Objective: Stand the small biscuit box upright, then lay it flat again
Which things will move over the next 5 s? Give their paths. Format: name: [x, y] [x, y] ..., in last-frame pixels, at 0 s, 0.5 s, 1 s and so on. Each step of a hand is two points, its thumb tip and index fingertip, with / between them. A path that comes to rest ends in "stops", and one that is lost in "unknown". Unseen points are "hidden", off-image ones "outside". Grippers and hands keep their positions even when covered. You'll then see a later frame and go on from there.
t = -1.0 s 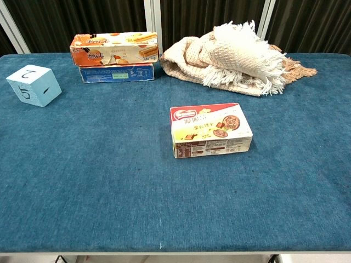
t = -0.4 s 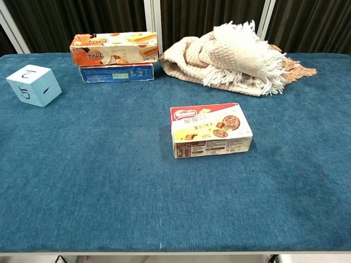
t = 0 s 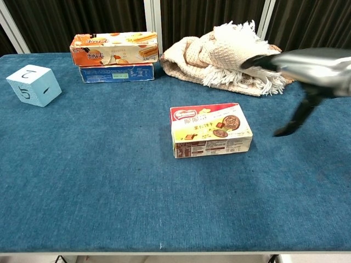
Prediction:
small white, yellow and red biscuit box: [210, 130] [210, 130] [210, 130] [208, 105] [209, 86] [220, 97] [219, 100] [219, 101] [219, 101] [219, 101] [215, 96]
black and silver robot hand: [276, 134]/[242, 67] [200, 154]/[172, 99] [191, 153]/[172, 107] [187, 117]/[184, 67] [196, 84]/[207, 39] [218, 95]/[223, 53] [230, 100]/[232, 47] [252, 87]/[242, 20] [251, 87]/[231, 23] [221, 102]/[204, 49] [217, 100]/[206, 50]

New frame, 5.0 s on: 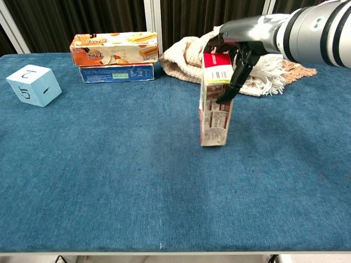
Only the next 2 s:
small white, yellow and red biscuit box: [216, 98] [201, 67] [207, 91] [216, 117] [218, 123]
black and silver robot hand: [218, 102]/[206, 53] [212, 68]/[214, 17] [224, 98]/[230, 54] [239, 122]/[238, 72] outside

